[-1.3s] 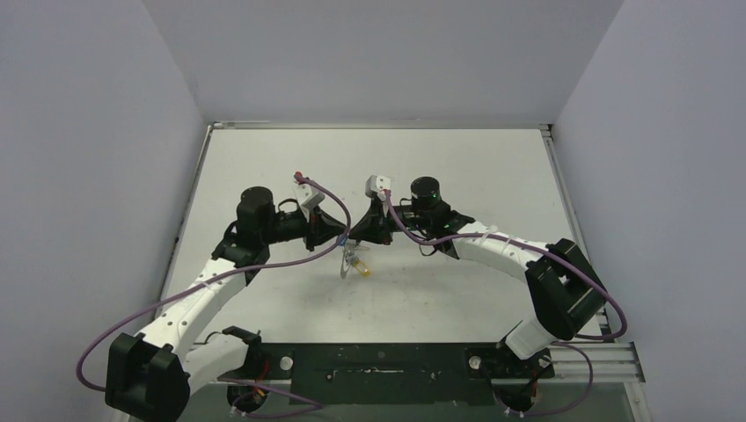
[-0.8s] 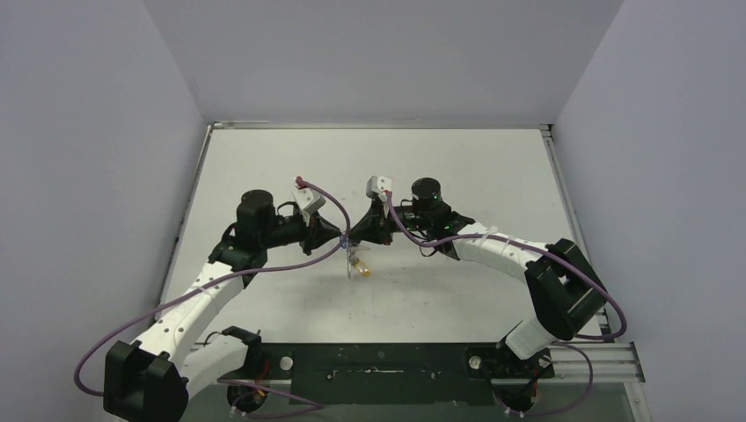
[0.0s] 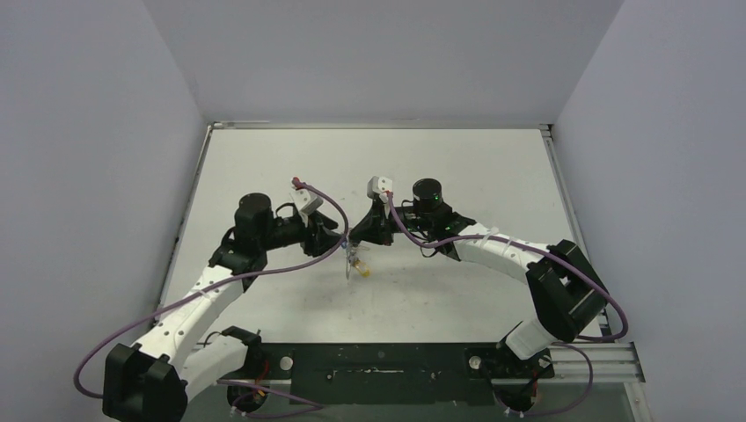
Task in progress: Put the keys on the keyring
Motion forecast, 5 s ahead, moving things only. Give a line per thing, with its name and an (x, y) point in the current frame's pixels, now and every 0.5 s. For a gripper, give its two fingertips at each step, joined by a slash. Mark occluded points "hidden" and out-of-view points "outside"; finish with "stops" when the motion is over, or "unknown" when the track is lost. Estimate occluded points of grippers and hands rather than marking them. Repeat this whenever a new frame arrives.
large grey metal keyring: (349, 258) (349, 258) (350, 258) (349, 258) (350, 258) (356, 261) (382, 281) stops
key with blue tag: (346, 246) (345, 245) (347, 247) (348, 247) (348, 247) (356, 254) (393, 299) (397, 304) stops
robot's left gripper: (338, 225)/(345, 236) (346, 228)/(347, 230) (342, 229)/(343, 231) (341, 231)/(342, 232) (340, 229)/(343, 235) (313, 216)/(335, 236) (306, 220)/(332, 234) (268, 227)/(301, 227) (240, 244)/(275, 240) (237, 231)/(271, 229) (234, 221)/(268, 217)
robot's right gripper: (350, 235)/(350, 233) (350, 235)/(350, 233) (350, 235)/(350, 233) (350, 235)/(350, 233) (350, 234)/(350, 232) (354, 231)/(355, 225) (376, 227)/(383, 212) (428, 210)/(457, 200) (475, 230)/(511, 231) (482, 223)/(517, 227) (480, 220)/(514, 225)

